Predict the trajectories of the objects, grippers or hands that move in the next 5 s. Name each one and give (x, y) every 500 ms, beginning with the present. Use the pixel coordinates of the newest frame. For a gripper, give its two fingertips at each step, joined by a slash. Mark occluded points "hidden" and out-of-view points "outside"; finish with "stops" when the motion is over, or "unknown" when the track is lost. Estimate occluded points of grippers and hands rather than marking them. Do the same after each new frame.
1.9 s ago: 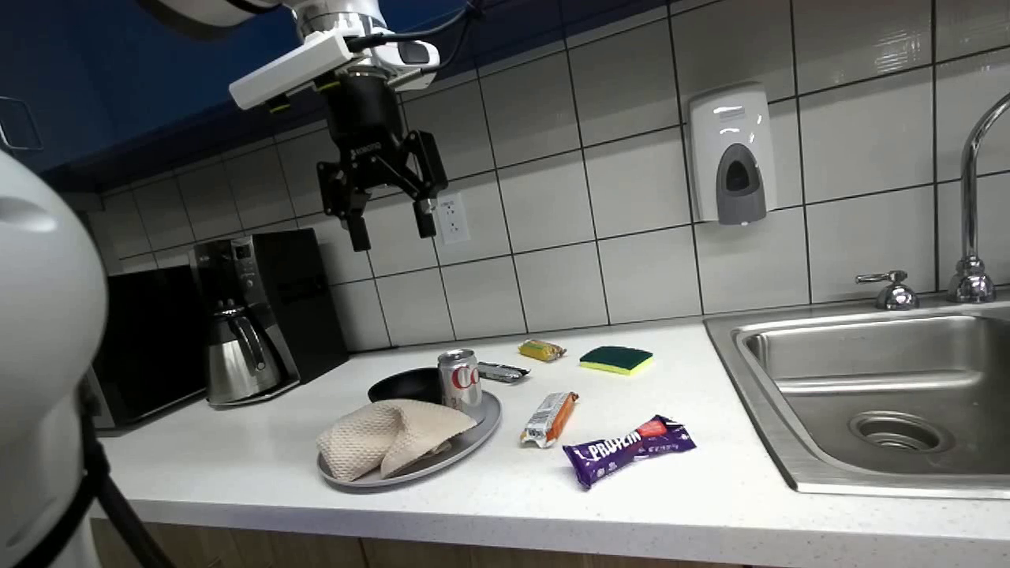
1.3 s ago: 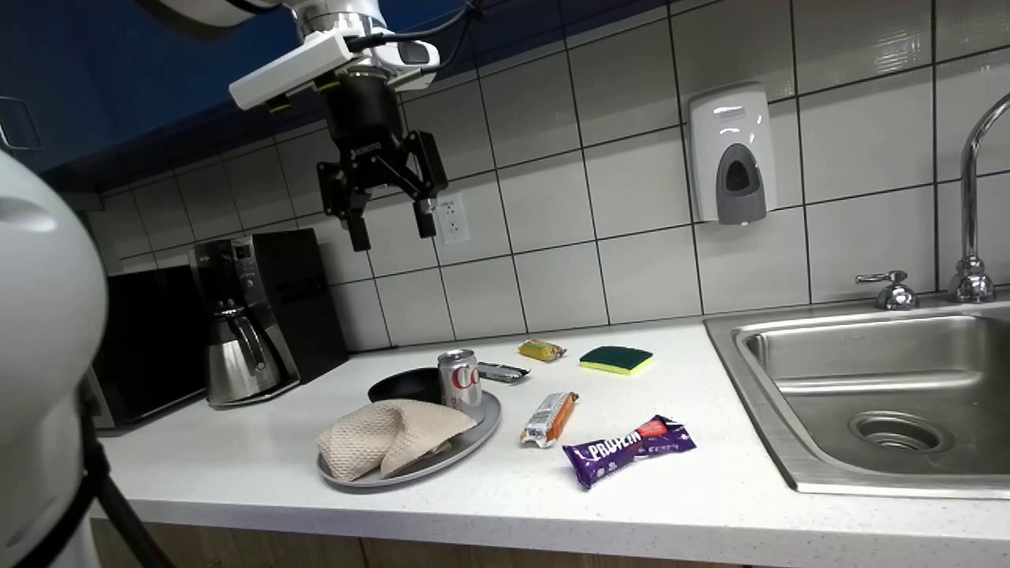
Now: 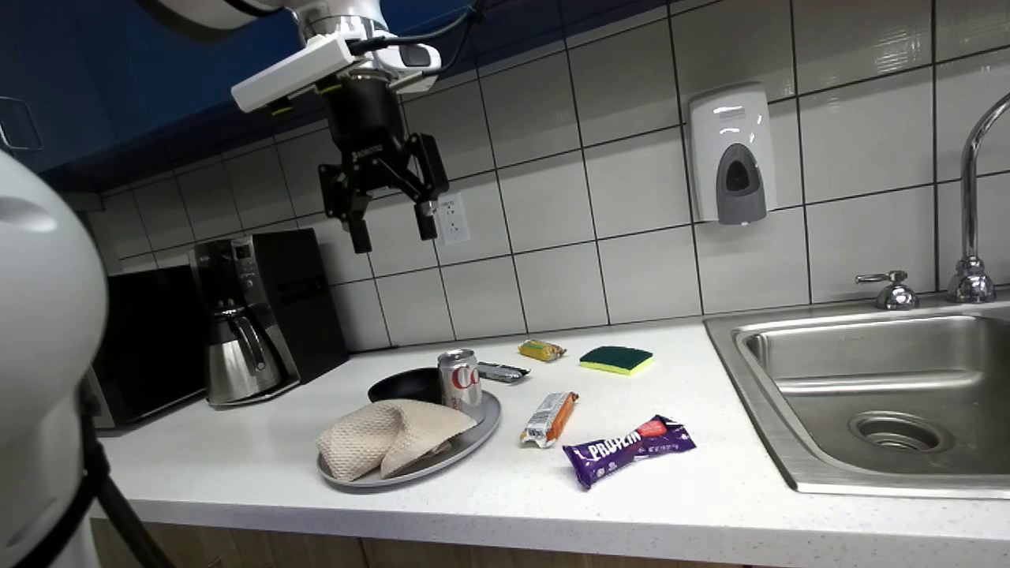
gripper: (431, 239)/(368, 252) (444, 258)/(382, 269) (463, 275)/(404, 284) (473, 289)/(416, 296) (474, 304)/(419, 311) (476, 315)/(422, 322) (473, 328)/(420, 335) (471, 342)/(418, 349) (474, 353)/(421, 359) (476, 358)/(423, 364) (482, 360)/(429, 365)

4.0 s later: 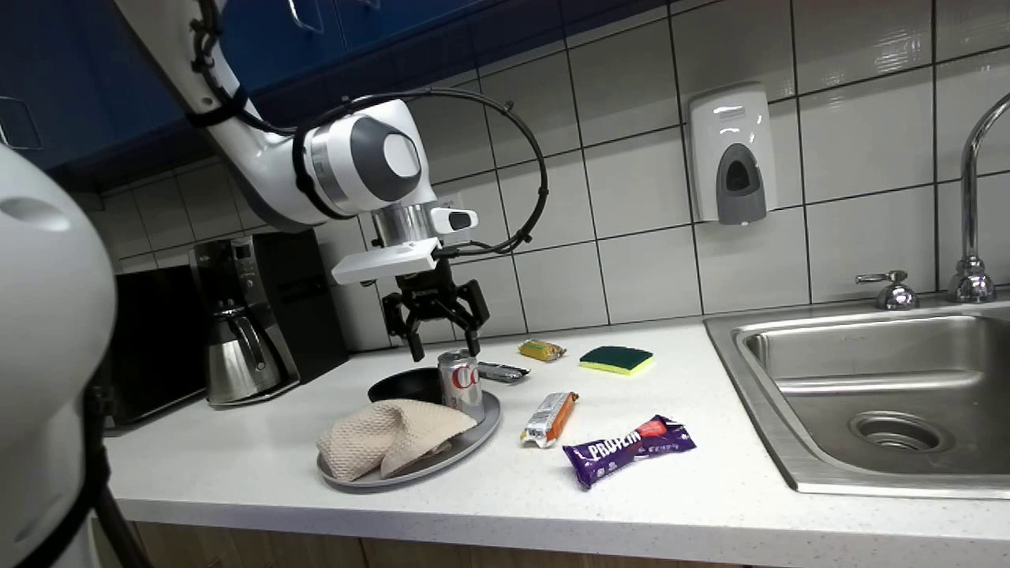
silver Diet Coke can: (461, 383) (461, 383) (461, 383) (461, 384) (462, 385) (464, 382) (466, 377) (485, 364) (515, 345) (546, 326) (585, 322)
gripper: (474, 353)/(421, 359) (476, 358)/(423, 364) (482, 360)/(429, 365) (485, 357)/(434, 361) (486, 362)/(438, 365) (481, 366)/(447, 368) (481, 361)/(447, 364) (496, 342)/(462, 345) (527, 315)/(492, 319) (565, 302)/(529, 307) (606, 294)/(567, 300)

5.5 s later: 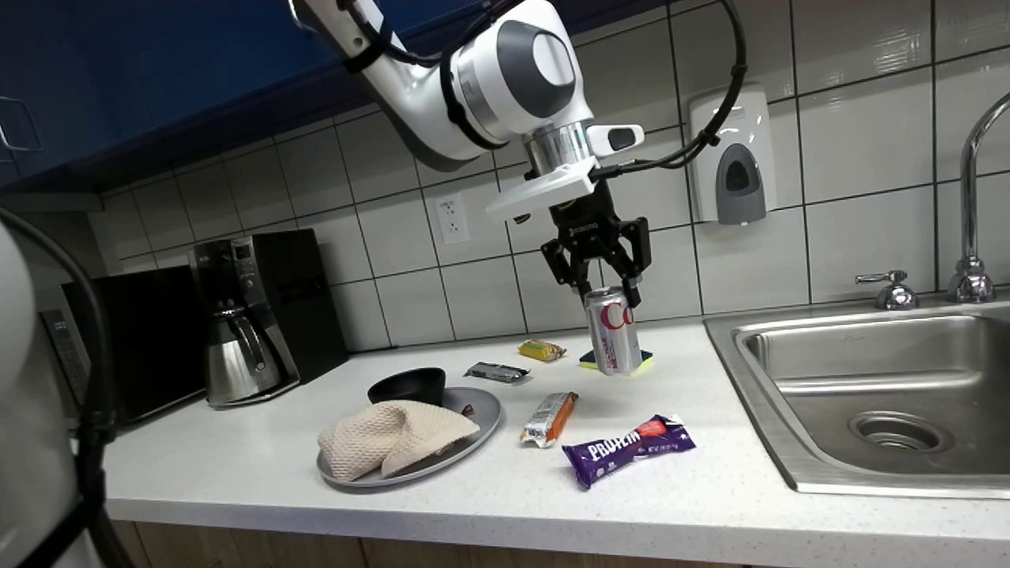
silver Diet Coke can: (612, 331) (635, 350) (644, 363) (653, 374) stops
gripper: (634, 305)/(594, 310) (658, 324)/(615, 327) (668, 338)/(624, 341) (677, 348)/(634, 351) (681, 345)/(638, 349) (692, 330)/(628, 337) (677, 296)/(614, 306) (626, 273)/(565, 284) (559, 280)/(503, 286) (505, 291)/(451, 296) (471, 299)/(418, 306)

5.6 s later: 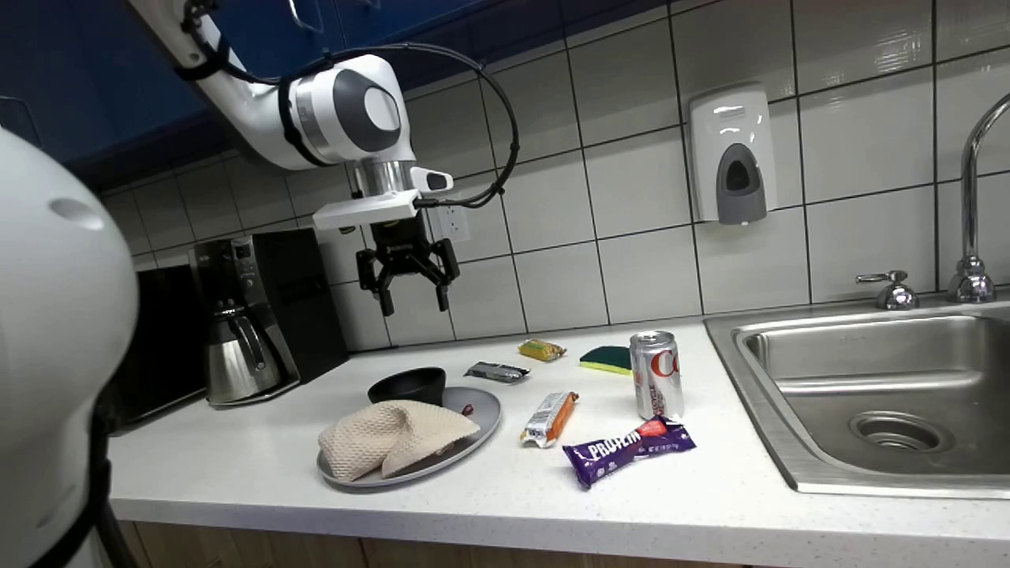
gripper: (444, 308)/(392, 314) (420, 317)/(368, 321) (400, 337)/(348, 339) (397, 357)/(344, 359) (397, 356)/(345, 358) (398, 361)/(345, 362) (400, 385)/(349, 386) (402, 388)/(353, 390) (389, 396)/(369, 396) (389, 386)/(384, 387) (393, 383)/(388, 384)

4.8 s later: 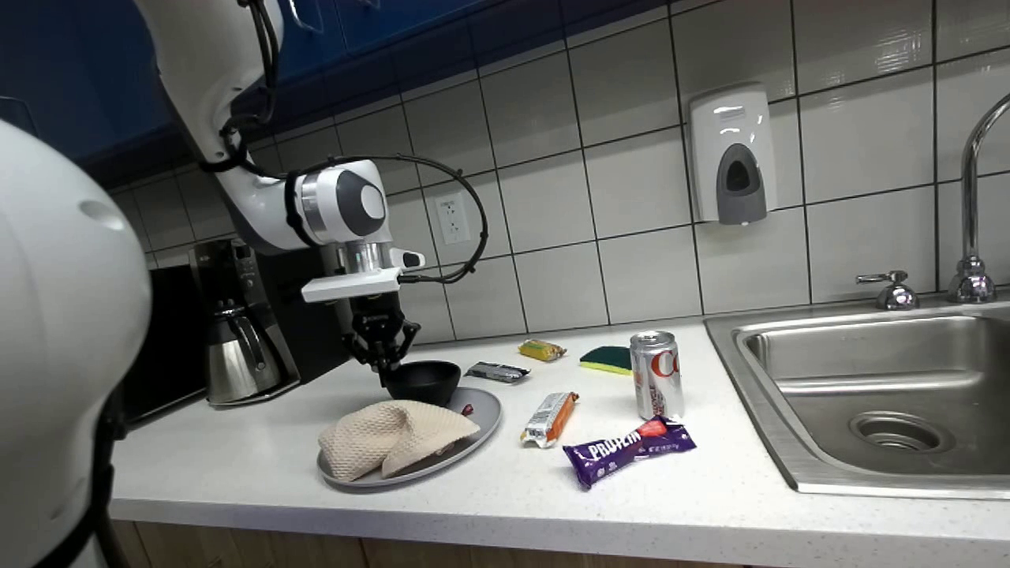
small black bowl: (421, 383) (421, 375) (419, 368) (410, 367) (401, 366) (394, 369) stops
gripper: (392, 383)/(387, 384) (392, 379)/(387, 380) (389, 364)/(384, 365) (384, 355)/(380, 357) (372, 360)/(368, 362) (367, 369)/(363, 370) (369, 369)/(355, 374) (369, 343)/(326, 354) (373, 333)/(322, 344) (375, 340)/(321, 349) (375, 347)/(319, 356)

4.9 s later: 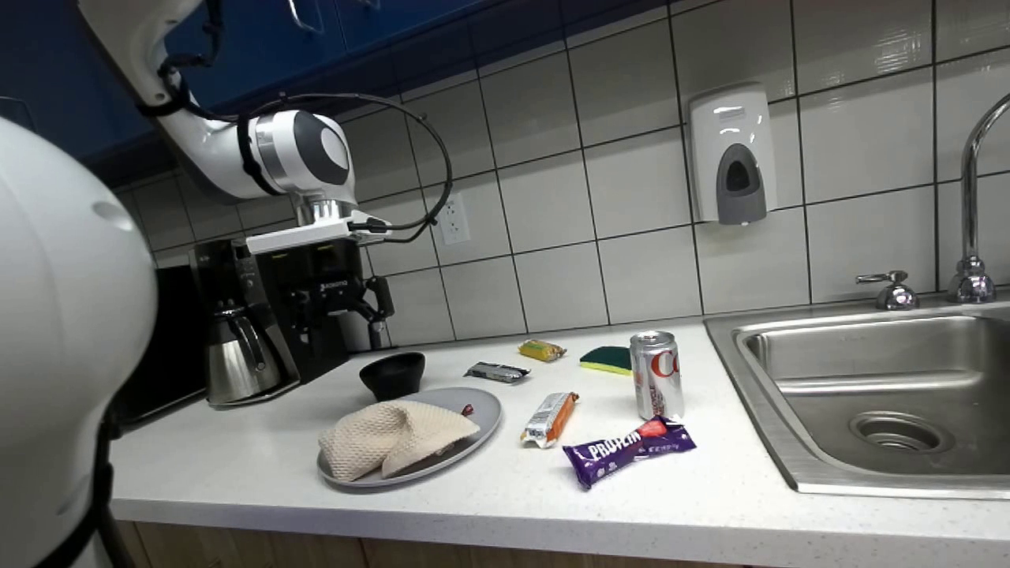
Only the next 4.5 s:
gripper: (375, 347)/(319, 356) (375, 349)/(319, 358) (372, 364)/(321, 372) (368, 370)/(332, 370) (376, 381)/(354, 375) (375, 398)/(362, 394) (393, 412)/(381, 406) (405, 424)/(390, 416) (405, 440)/(390, 430) (407, 447)/(395, 438)

